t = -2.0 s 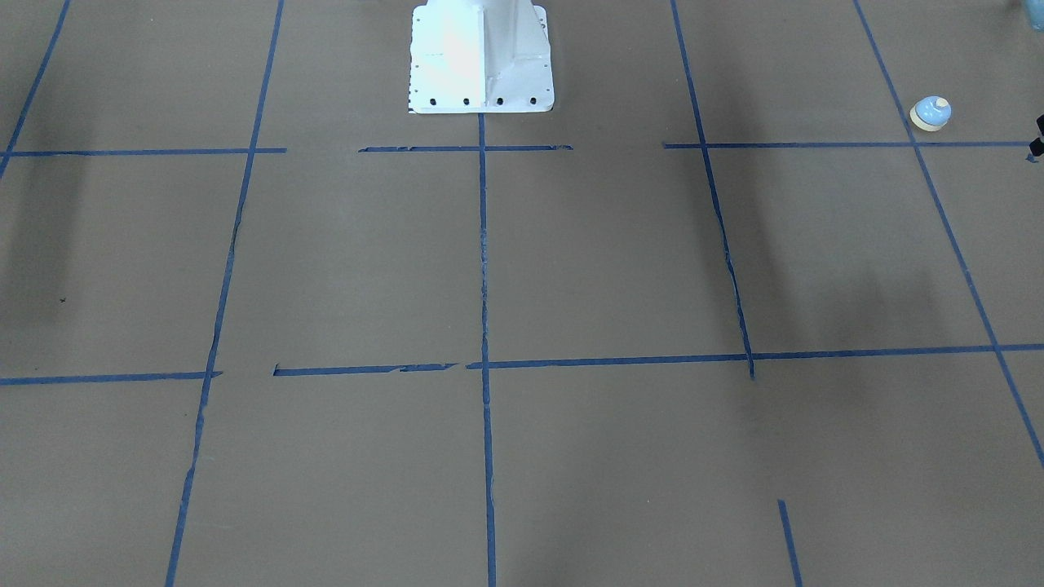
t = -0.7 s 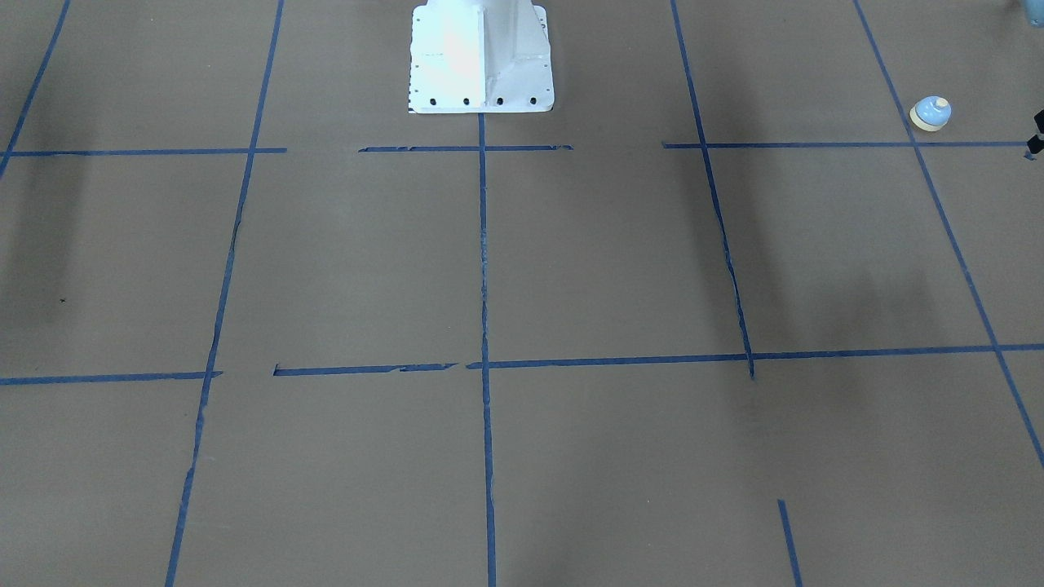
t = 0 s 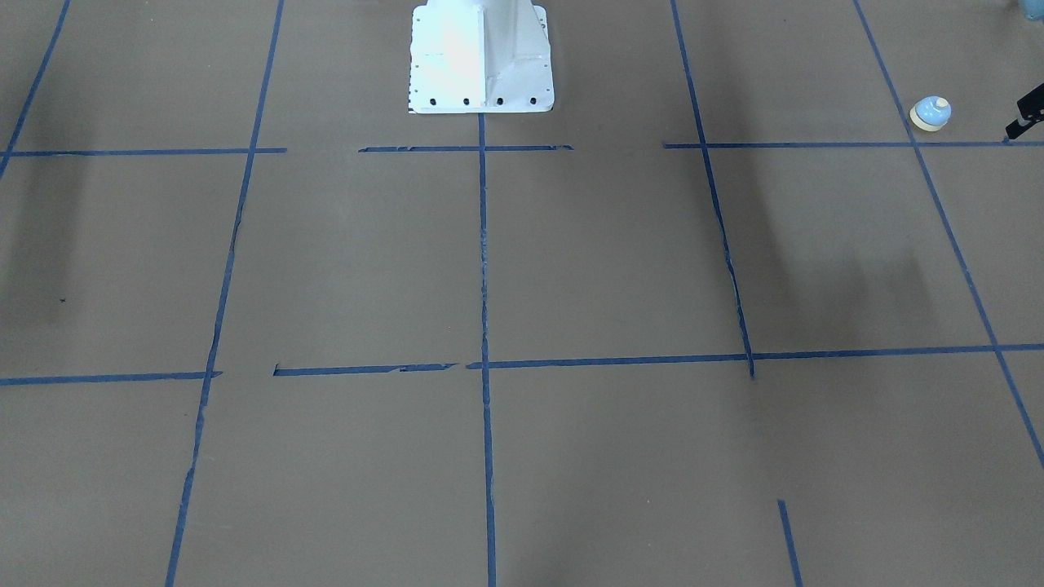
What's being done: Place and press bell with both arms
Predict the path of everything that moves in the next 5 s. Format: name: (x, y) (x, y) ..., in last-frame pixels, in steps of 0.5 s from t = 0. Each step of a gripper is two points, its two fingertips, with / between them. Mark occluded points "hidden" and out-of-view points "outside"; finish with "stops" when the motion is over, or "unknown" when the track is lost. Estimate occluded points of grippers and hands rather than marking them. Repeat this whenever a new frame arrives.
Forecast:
light blue bell: (930, 113) (930, 113) (930, 113) (930, 113) (930, 113) (930, 113) (918, 121) (901, 132) (884, 144) (806, 181) (693, 232)
robot's left gripper: outside/(1012, 134) (1038, 139)/(988, 133) (997, 138)/(948, 129) (973, 117)/(928, 110) (966, 112)/(922, 104) (957, 111)/(914, 101) (953, 116)/(910, 105) (944, 116)/(914, 109) (915, 135)/(886, 124) (817, 200)/(787, 188) (683, 241)/(648, 234)

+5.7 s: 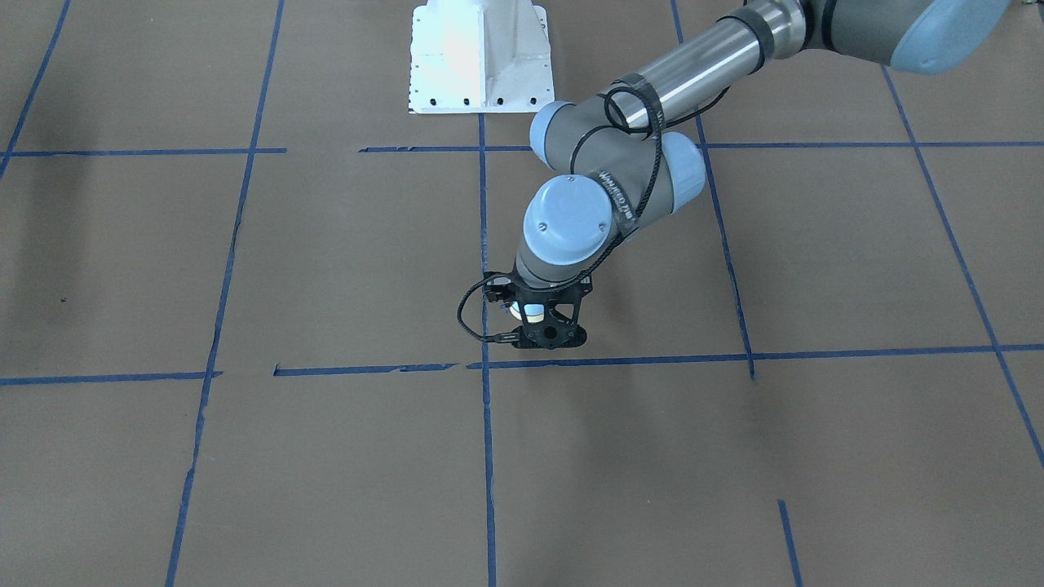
light blue bell: (528, 307) (489, 327) (482, 332) stops
robot's left gripper: (552, 297)/(512, 297) (514, 317)/(475, 320) (504, 324)/(464, 327) (512, 327)/(457, 331) (509, 338)/(447, 343) (573, 333)/(508, 336) (713, 306)/(654, 312) (781, 282)/(723, 284) stops
robot's right gripper: outside outside outside outside outside (146, 237)/(74, 245) (349, 247)/(283, 243) (459, 294)/(422, 284) (477, 318)/(477, 318) (472, 327)/(472, 327) (472, 327)/(472, 327)

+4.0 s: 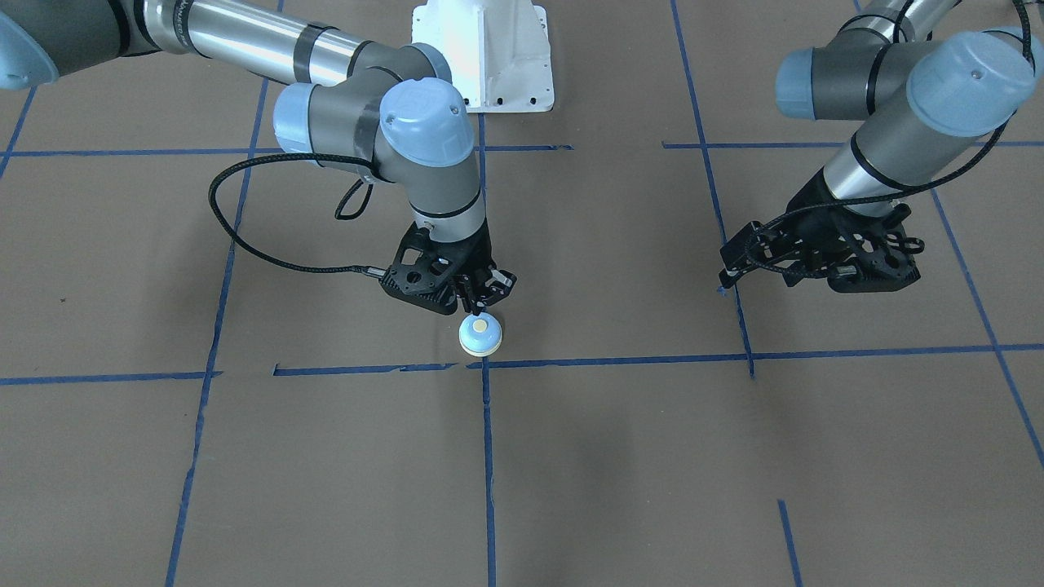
robot's left gripper: (783, 280)/(725, 281) (783, 280)/(725, 281) (782, 279)/(724, 279) (782, 278)/(724, 279) (782, 277)/(724, 278) (783, 275)/(725, 275) (786, 271)/(728, 272) (831, 259)/(772, 256) (991, 223)/(925, 213) outside outside
robot's right gripper: (477, 319)/(477, 319) (472, 327)/(472, 327) (472, 326)/(472, 326) (478, 323)/(478, 323) (476, 326)/(476, 326) (477, 327)/(477, 327) (451, 313)/(451, 313) (251, 276)/(251, 276) (6, 264)/outside outside outside

